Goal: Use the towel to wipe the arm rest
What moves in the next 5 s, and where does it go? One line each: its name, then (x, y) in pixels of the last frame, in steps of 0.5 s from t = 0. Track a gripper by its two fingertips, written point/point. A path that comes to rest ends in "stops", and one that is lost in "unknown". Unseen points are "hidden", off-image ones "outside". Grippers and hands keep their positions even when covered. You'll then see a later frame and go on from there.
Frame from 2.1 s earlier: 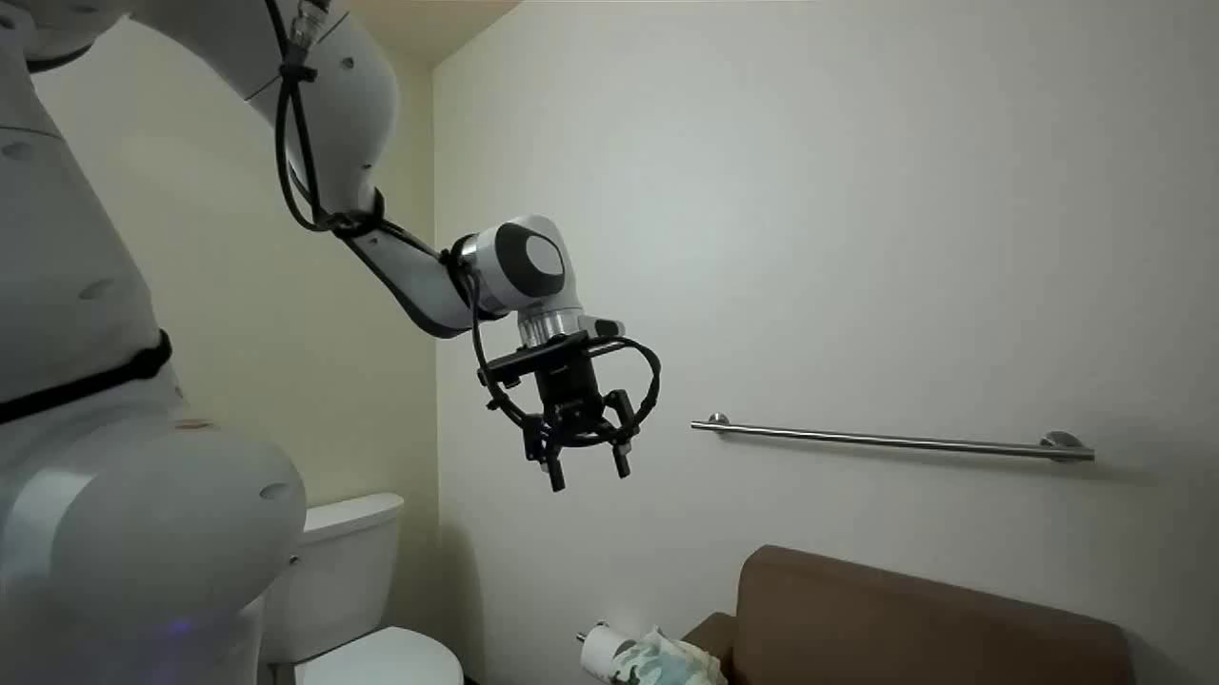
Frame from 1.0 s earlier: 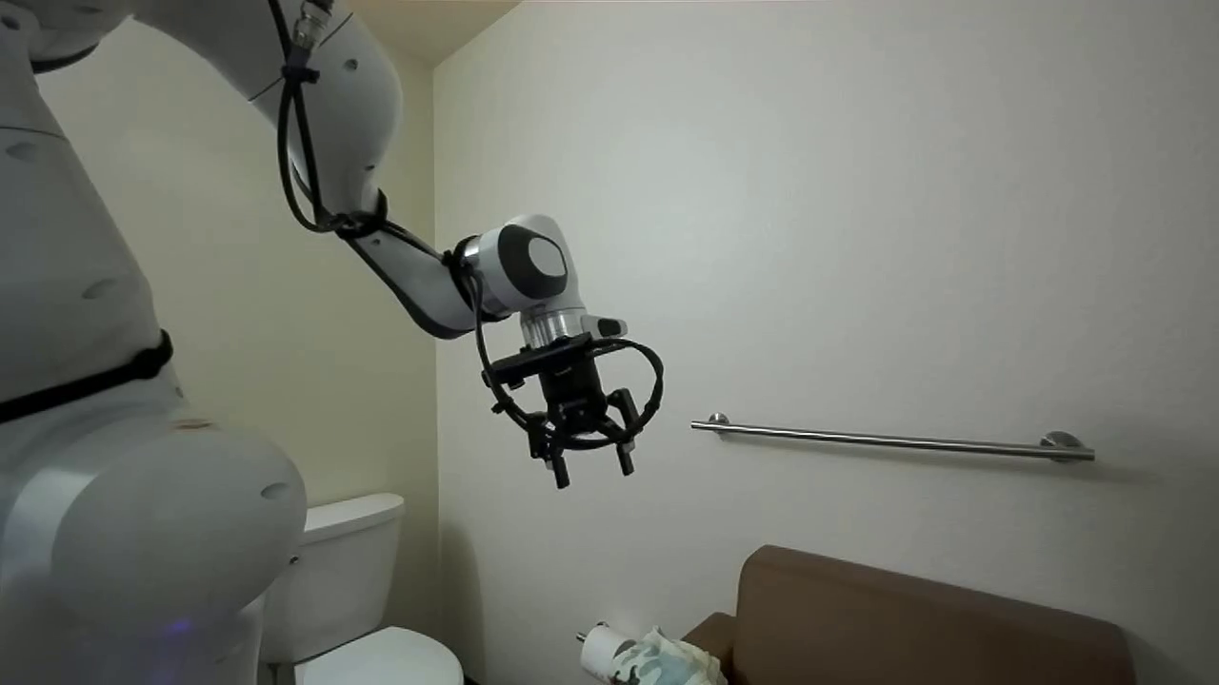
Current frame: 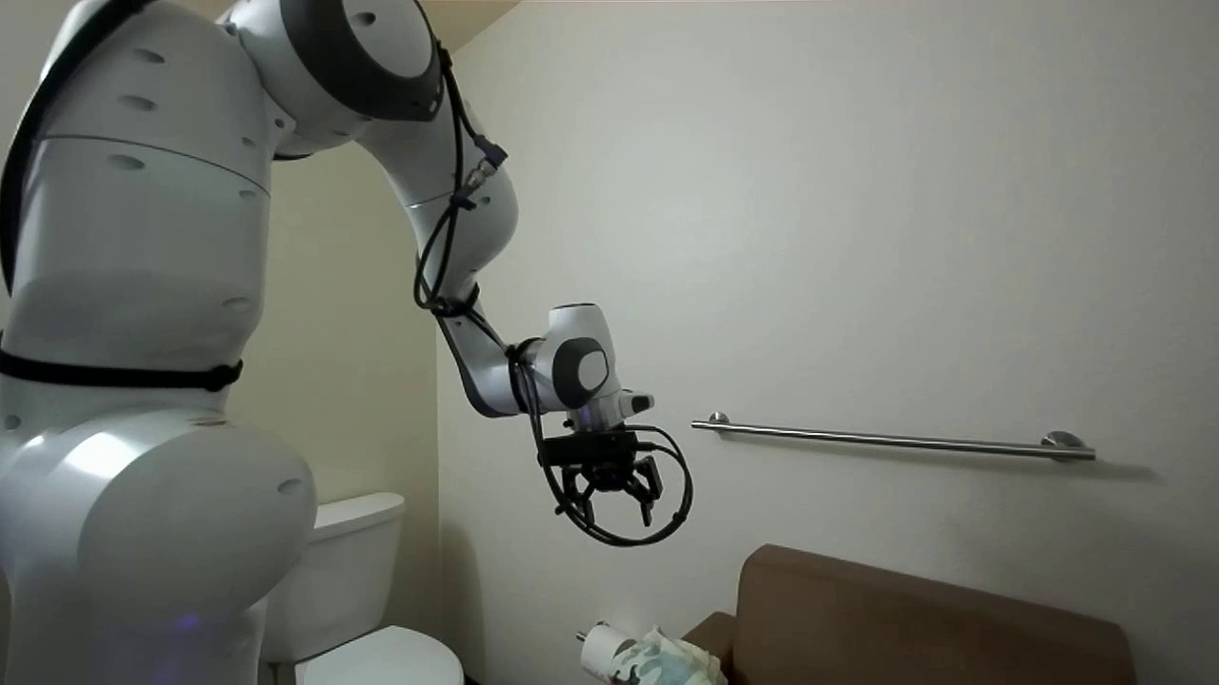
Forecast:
gripper: (645, 526)/(593, 528) (639, 545)/(587, 543) (654, 609)/(605, 602) (661, 634)/(613, 626) (666, 641)/(620, 632) (677, 669)/(632, 661) (662, 679)/(636, 674) (651, 675)/(644, 673) (680, 661)/(651, 656) (688, 670)/(641, 662) (679, 683)/(638, 677)

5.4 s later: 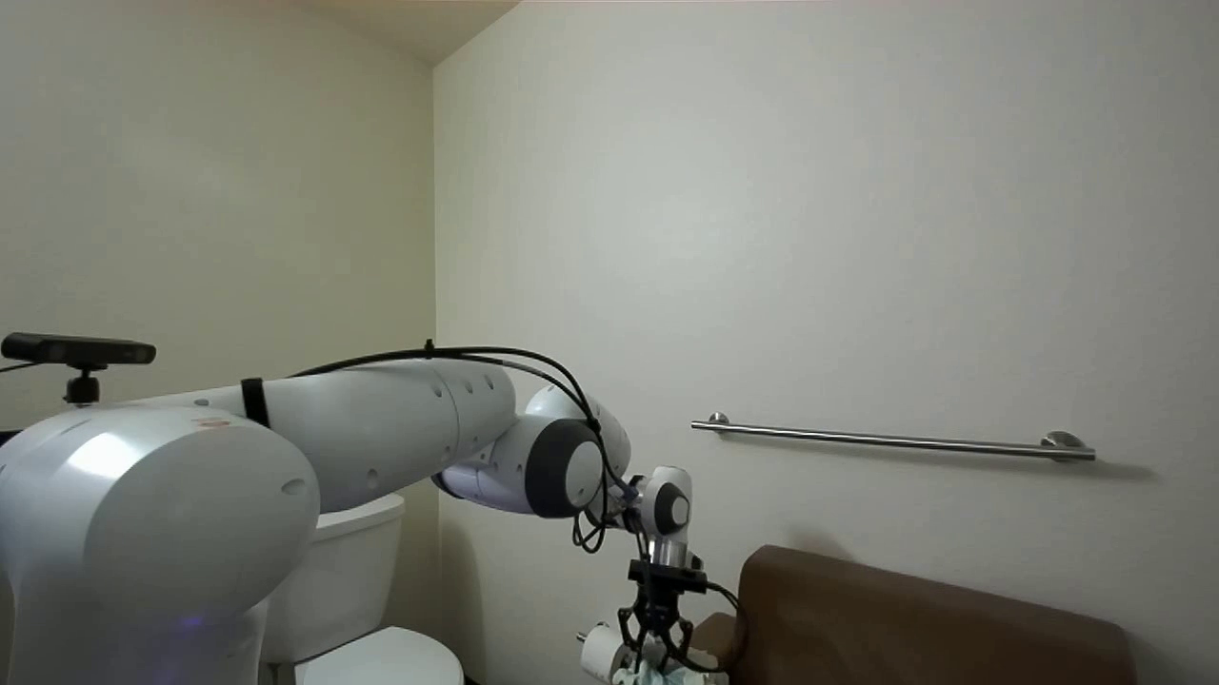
green patterned towel: (665, 674) (660, 678) (646, 683) (632, 683) hidden hidden (657, 683) (663, 680) (666, 678) (650, 683) hidden
gripper: (660, 682)/(639, 677) outside/(639, 683) outside outside outside outside (645, 683)/(639, 681) (658, 673)/(651, 670) (651, 682)/(645, 679) outside outside

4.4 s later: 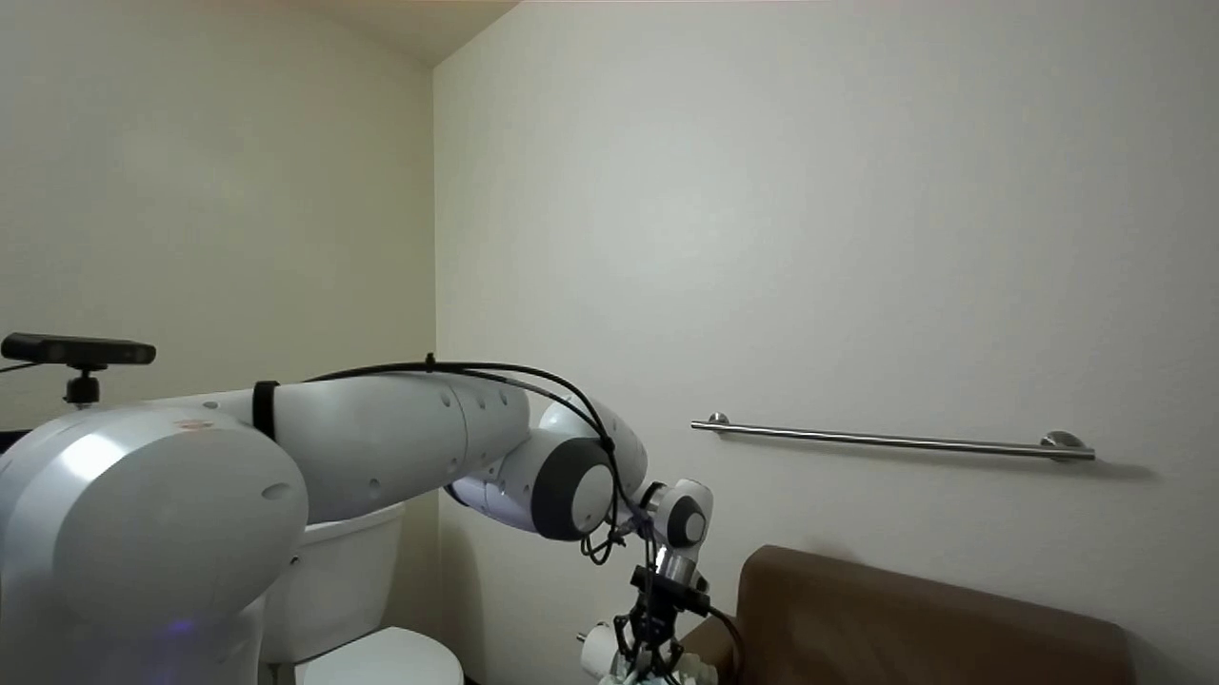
green patterned towel: (653, 683) (644, 683) hidden hidden hidden hidden (650, 681) (655, 676) (636, 681) (617, 672) hidden
gripper: outside outside outside outside outside outside (639, 683)/(633, 680) (639, 672)/(633, 669) (619, 682)/(613, 679) (605, 671)/(599, 668) outside/(567, 683)

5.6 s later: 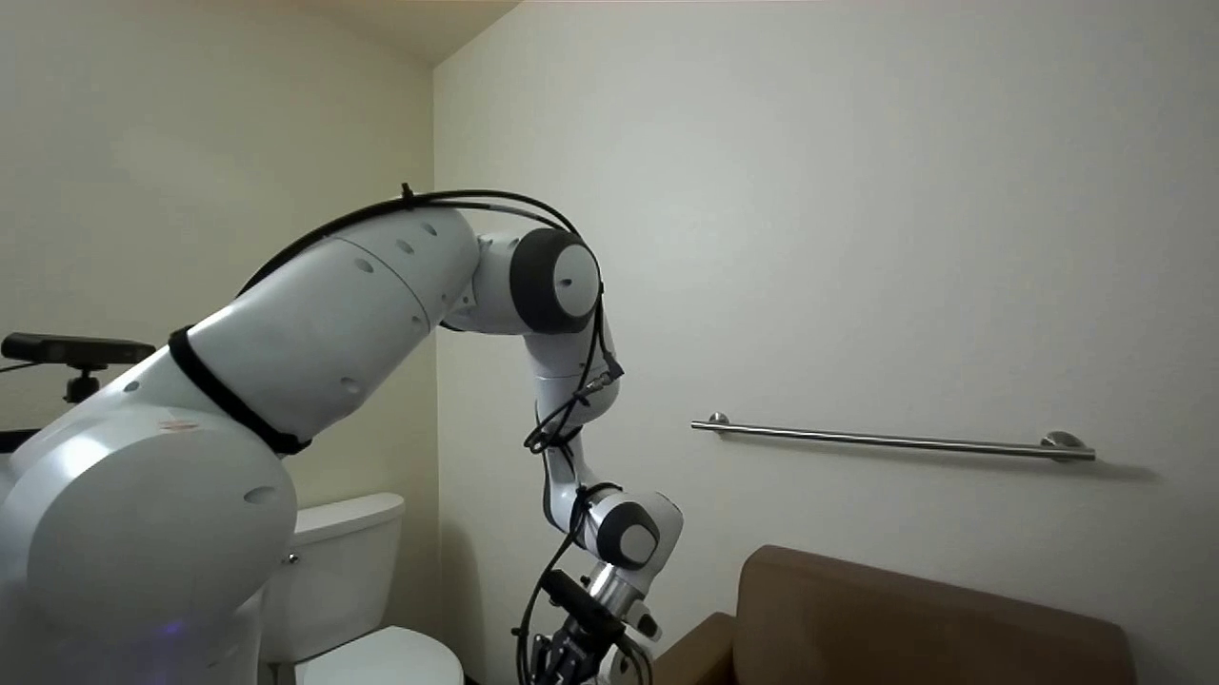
gripper: outside outside outside (614, 683)/(609, 679) (630, 674)/(624, 671) outside/(615, 682) outside outside outside outside outside

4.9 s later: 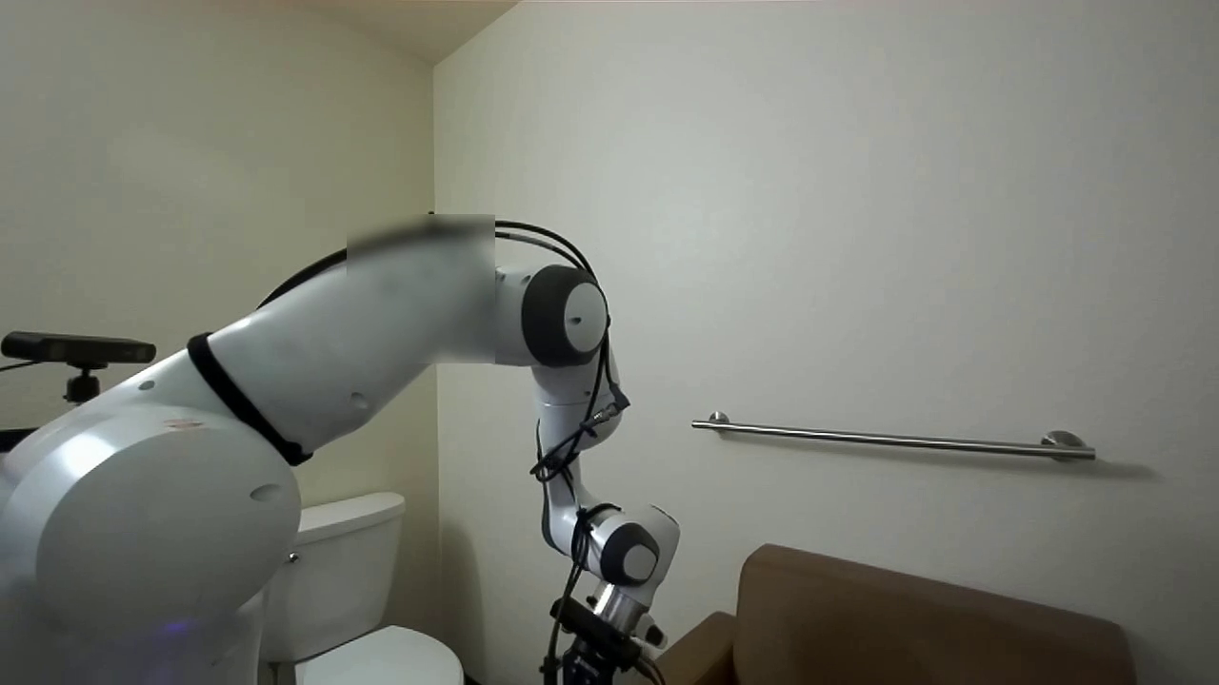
gripper: outside outside outside (639, 676)/(633, 674) (633, 680)/(627, 677) outside outside outside outside outside outside

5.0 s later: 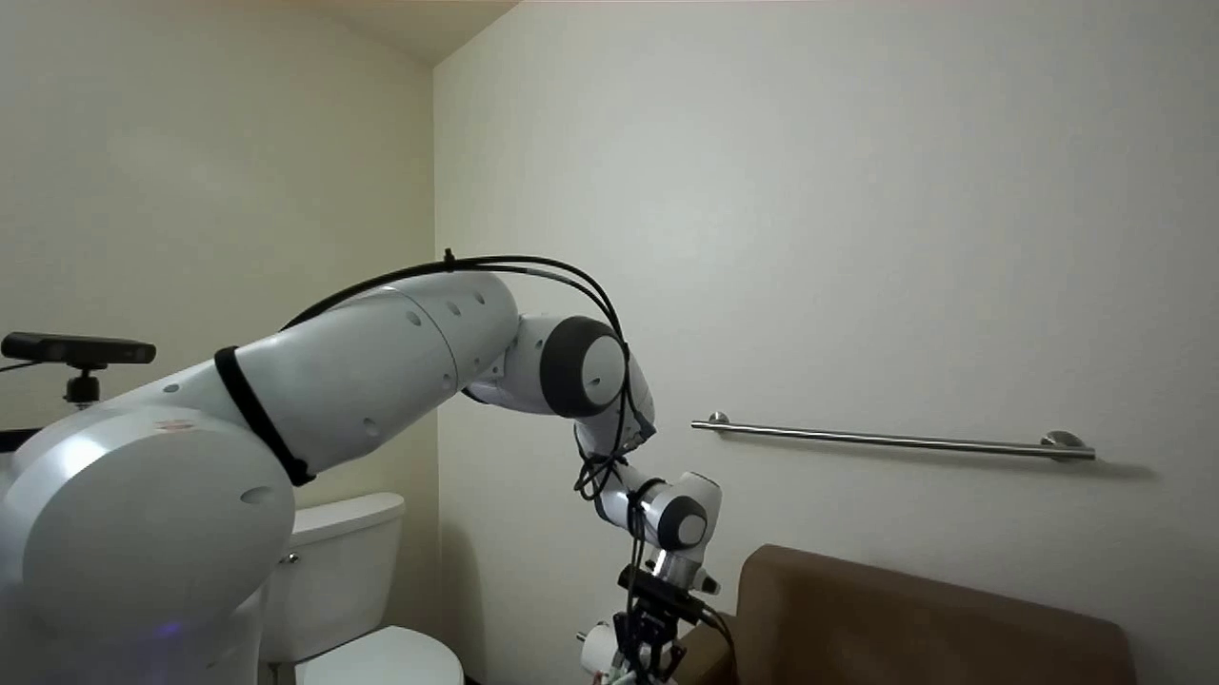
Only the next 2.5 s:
green patterned towel: (640, 683) (649, 678) (658, 672) (665, 668) stops
gripper: outside (651, 639)/(646, 637) (661, 654)/(652, 650) (669, 649)/(639, 636) (674, 607)/(630, 593) unknown

